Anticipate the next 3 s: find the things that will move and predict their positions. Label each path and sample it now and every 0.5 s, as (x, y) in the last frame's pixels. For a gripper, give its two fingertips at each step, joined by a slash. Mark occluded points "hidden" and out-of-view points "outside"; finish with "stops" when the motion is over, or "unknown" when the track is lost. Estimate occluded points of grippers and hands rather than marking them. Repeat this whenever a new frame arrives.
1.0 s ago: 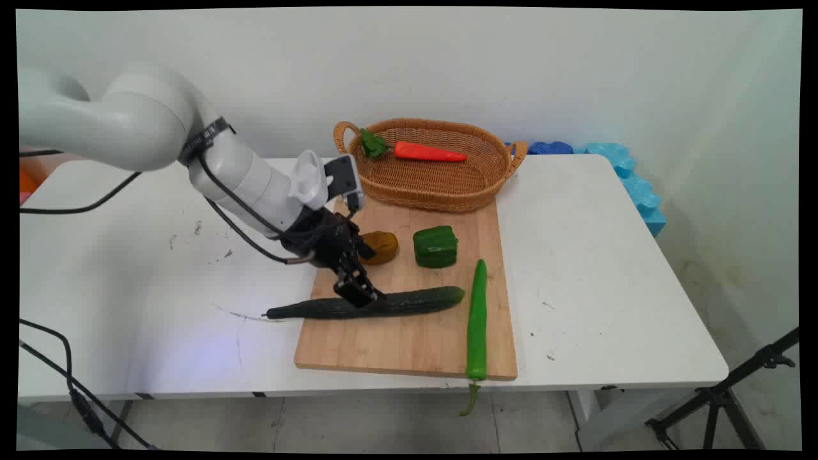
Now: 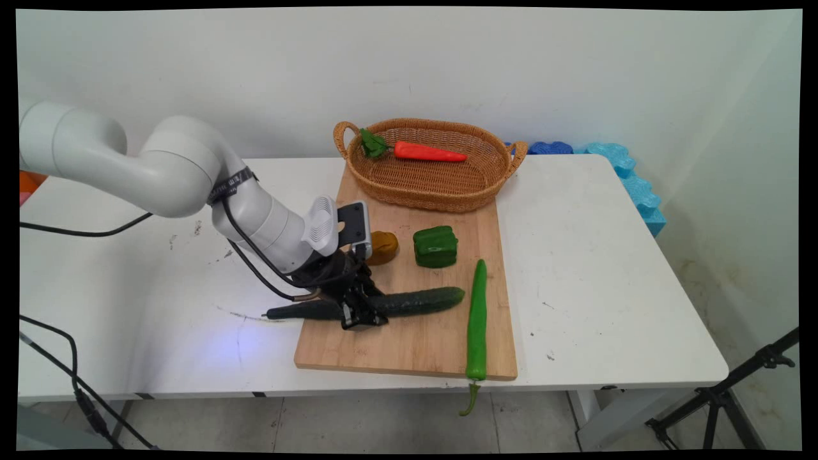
dark green cucumber: (367, 305) (372, 302) (380, 275) (396, 227) (402, 195) (403, 170) (405, 146)
robot gripper: (372, 323)/(369, 290) (376, 315)/(374, 291) (382, 287)/(380, 263) (398, 240)/(395, 215) (406, 207)/(402, 183) (410, 181)/(405, 159) (413, 156)/(408, 135)

